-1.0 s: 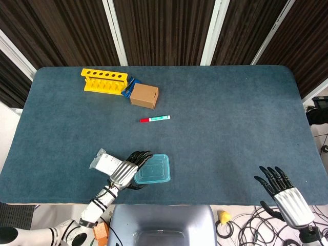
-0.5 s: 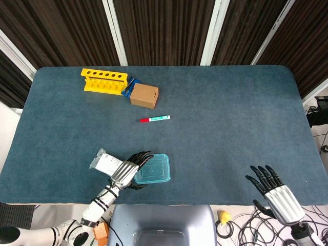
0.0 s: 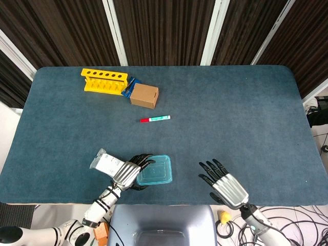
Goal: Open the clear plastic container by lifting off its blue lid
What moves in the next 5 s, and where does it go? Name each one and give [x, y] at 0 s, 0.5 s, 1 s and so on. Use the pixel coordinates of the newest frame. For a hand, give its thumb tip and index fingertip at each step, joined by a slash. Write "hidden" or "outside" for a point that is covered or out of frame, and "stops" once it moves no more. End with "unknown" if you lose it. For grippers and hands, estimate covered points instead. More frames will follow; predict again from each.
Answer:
blue plastic lid: [154, 170] [153, 171] [151, 171] [151, 171] [150, 170] [149, 170] [149, 169] [148, 169] [147, 169] stops
clear plastic container: [154, 171] [153, 171] [151, 171] [151, 171] [150, 171] [149, 171] [149, 170] [148, 170] [147, 170] stops
left robot hand: [148, 187]/[156, 162] [147, 187]/[155, 162] [146, 187]/[154, 162] [146, 187]/[153, 162] [145, 186]/[153, 162] [144, 186]/[152, 161] [144, 185]/[151, 161] [143, 185]/[151, 161] [142, 186]/[149, 162] [140, 187]/[148, 163] [141, 184]/[147, 155]
right robot hand: [210, 193]/[198, 175] [174, 188]/[166, 175] [170, 186]/[163, 174] [168, 184]/[161, 173] [165, 184]/[158, 173] [163, 183]/[156, 172] [163, 182]/[157, 169] [164, 180]/[158, 167] [162, 179]/[155, 166] [158, 181]/[150, 169] [158, 183]/[150, 172]

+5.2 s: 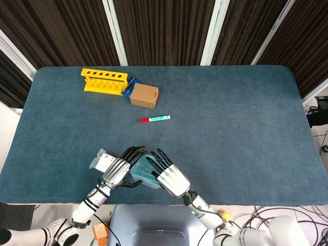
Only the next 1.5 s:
blue plastic lid: [147, 170] [158, 158] [186, 145] [186, 159]
left robot hand: [142, 181]/[146, 150] [129, 172]/[133, 142] [117, 165]/[119, 135] [114, 166]/[117, 136]
right robot hand: [159, 184]/[152, 172] [171, 172]/[163, 160] [194, 158]/[189, 146] [194, 176]/[179, 150]

